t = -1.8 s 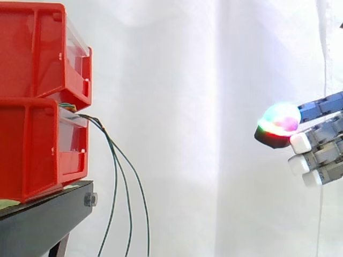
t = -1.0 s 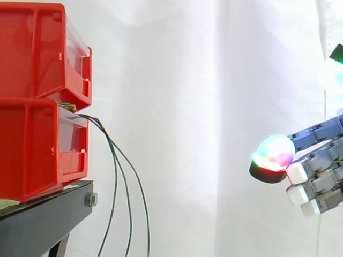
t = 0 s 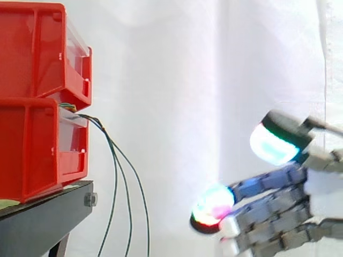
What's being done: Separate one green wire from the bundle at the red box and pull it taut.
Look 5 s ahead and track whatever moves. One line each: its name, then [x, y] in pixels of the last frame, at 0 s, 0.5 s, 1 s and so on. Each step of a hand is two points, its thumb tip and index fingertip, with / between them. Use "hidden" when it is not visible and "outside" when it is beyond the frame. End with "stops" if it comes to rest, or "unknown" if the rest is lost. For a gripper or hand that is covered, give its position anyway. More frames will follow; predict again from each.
five-fingered robot hand: [258, 147]/[199, 209] [197, 150]/[141, 210] [189, 133]/[120, 202] [182, 142]/[112, 209] [175, 151]/[103, 216] [160, 146]/[93, 205] [146, 144]/[89, 195] [138, 145]/[88, 191] [128, 142]/[84, 185] [120, 137]/[86, 176] [114, 143]/[87, 179]

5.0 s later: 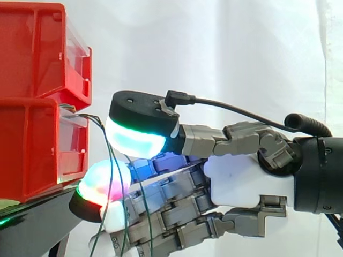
green wire: [136, 170] [143, 168] [149, 166] [155, 164] [156, 163] [161, 161] [174, 158] [183, 155] [182, 159] [176, 158] [182, 153]
green wire: [121, 176] [132, 172] [137, 170] [140, 169] [139, 168] [149, 167] [162, 162] [167, 159] [161, 167] [147, 166] [146, 163]
green wire: [111, 177] [121, 173] [123, 172] [124, 171] [123, 171] [134, 168] [146, 164] [150, 161] [156, 167] [146, 167] [143, 164]
five-fingered robot hand: [114, 143]/[87, 179] [125, 130]/[100, 175] [122, 115]/[100, 159] [119, 106]/[100, 146] [120, 119]/[101, 142] [123, 110]/[109, 143] [125, 111]/[120, 138] [128, 117]/[124, 134] [135, 132]/[133, 146] [137, 127]/[136, 150] [141, 124]/[142, 145]

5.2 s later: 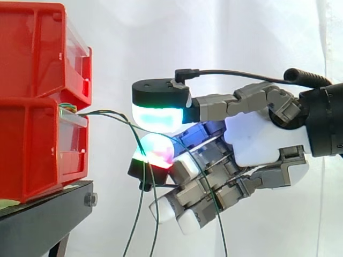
green wire: [188, 150] [193, 134] [202, 130] [211, 126] [220, 122] [222, 119] [224, 115] [232, 118] [240, 121] [235, 119] [224, 132]
green wire: [149, 162] [159, 154] [171, 151] [183, 147] [195, 144] [203, 136] [212, 129] [215, 129] [212, 134] [204, 133] [190, 138]
green wire: [144, 162] [151, 153] [165, 150] [179, 147] [193, 144] [201, 136] [209, 127] [212, 127] [208, 131] [200, 130] [188, 137]
five-fingered robot hand: [144, 126]/[146, 141] [148, 112]/[150, 126] [164, 114]/[166, 127] [179, 116]/[183, 128] [195, 118]/[199, 128] [205, 114]/[209, 124] [214, 111]/[218, 119] [229, 114]/[235, 122] [243, 116]/[251, 125] [243, 112]/[250, 122] [240, 123]/[245, 134]

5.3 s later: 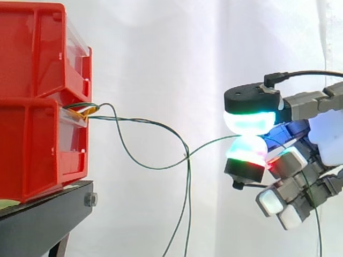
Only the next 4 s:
green wire: [217, 140] [216, 151] [214, 155] stops
five-fingered robot hand: [238, 130]/[242, 141] [243, 143]/[247, 153] [245, 147]/[249, 157] stops

